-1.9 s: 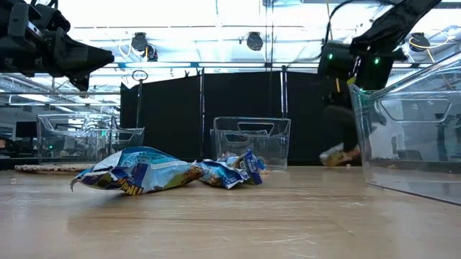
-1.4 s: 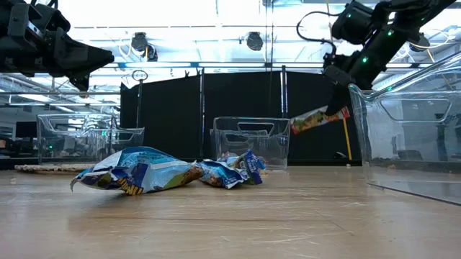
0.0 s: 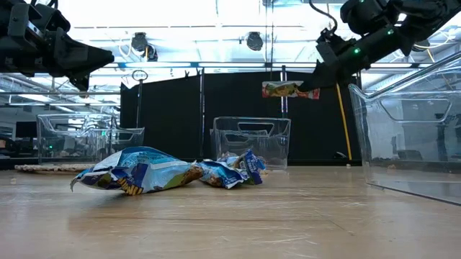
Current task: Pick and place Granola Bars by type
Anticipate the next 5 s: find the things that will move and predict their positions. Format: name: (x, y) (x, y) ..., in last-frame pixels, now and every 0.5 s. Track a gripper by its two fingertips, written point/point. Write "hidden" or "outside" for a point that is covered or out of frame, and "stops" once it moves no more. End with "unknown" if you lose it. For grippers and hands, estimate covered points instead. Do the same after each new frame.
red and green granola bar: (290, 90) (287, 58) (283, 42) (281, 52) (278, 62) (262, 48) (253, 52) (248, 82) (247, 110) stops
robot's right gripper: (304, 80)/(304, 80) (297, 52)/(297, 52) (302, 35)/(302, 35) (293, 46)/(293, 47) (289, 49)/(289, 50) (274, 37)/(274, 37) (267, 41)/(267, 42) (258, 68)/(258, 68) (257, 93)/(257, 93) stops

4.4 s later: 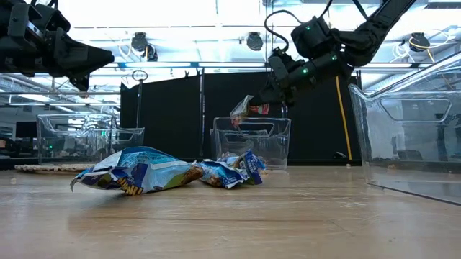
red and green granola bar: (247, 110) (247, 110) (247, 112) (247, 113) (258, 150) (254, 160) stops
robot's right gripper: (257, 93)/(257, 93) (257, 93)/(257, 93) (256, 91)/(258, 94) (256, 91)/(258, 95) (256, 90)/(259, 95) (250, 71)/(252, 78) (289, 45)/(286, 54) (323, 50)/(322, 57) (331, 57)/(330, 63) (330, 71)/(330, 77) (331, 80)/(331, 80)

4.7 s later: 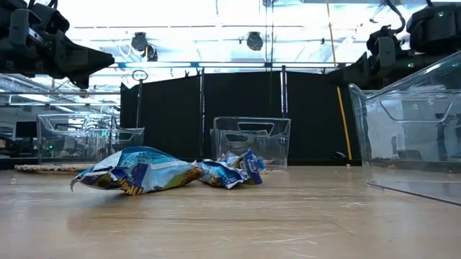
robot's left gripper: (114, 60)/(112, 58) (114, 62)/(112, 60) (114, 64)/(112, 62) (114, 65)/(112, 62) (114, 65)/(112, 62) (118, 72)/(116, 66) (93, 68)/(91, 46) outside outside outside outside
robot's right gripper: (331, 77)/(330, 80) (332, 79)/(332, 79) (341, 79)/(341, 79) (348, 84)/(348, 84) stops

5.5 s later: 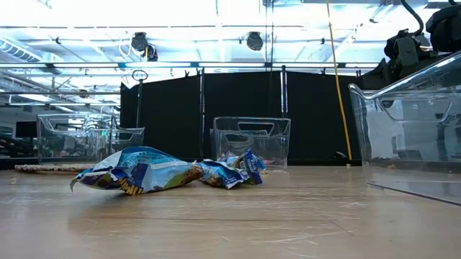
orange and green granola bar: hidden hidden hidden hidden (1, 73) (86, 70) (102, 62) (117, 53) (132, 44) (106, 67) (102, 67)
robot's left gripper: outside outside outside outside outside (100, 61)/(100, 61) (156, 45)/(156, 45) (147, 19)/(147, 19) (133, 33)/(133, 33) (105, 55)/(106, 55) (97, 58)/(97, 58)

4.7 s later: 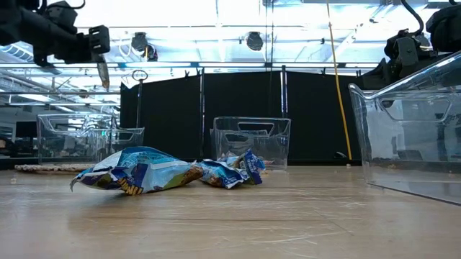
orange and green granola bar: (102, 70) (102, 66) (97, 92) (84, 114) (74, 120) (73, 129) (77, 143) (81, 158) stops
robot's left gripper: (102, 59)/(102, 59) (104, 55)/(104, 55) (107, 88)/(107, 88) (91, 111)/(91, 111) (84, 115)/(84, 115) (82, 114)/(82, 115) (81, 114)/(83, 115) (99, 113)/(101, 113) (145, 83)/(145, 83) (88, 70)/(89, 70) outside

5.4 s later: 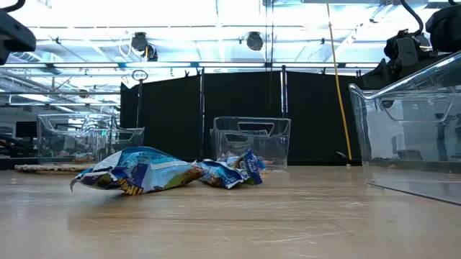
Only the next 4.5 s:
light blue granola bar: hidden hidden hidden hidden hidden hidden hidden (9, 147) (99, 91) (161, 89)
robot's left gripper: outside outside outside outside outside outside outside (10, 149)/(10, 149) (113, 89)/(113, 89) (175, 82)/(175, 82)

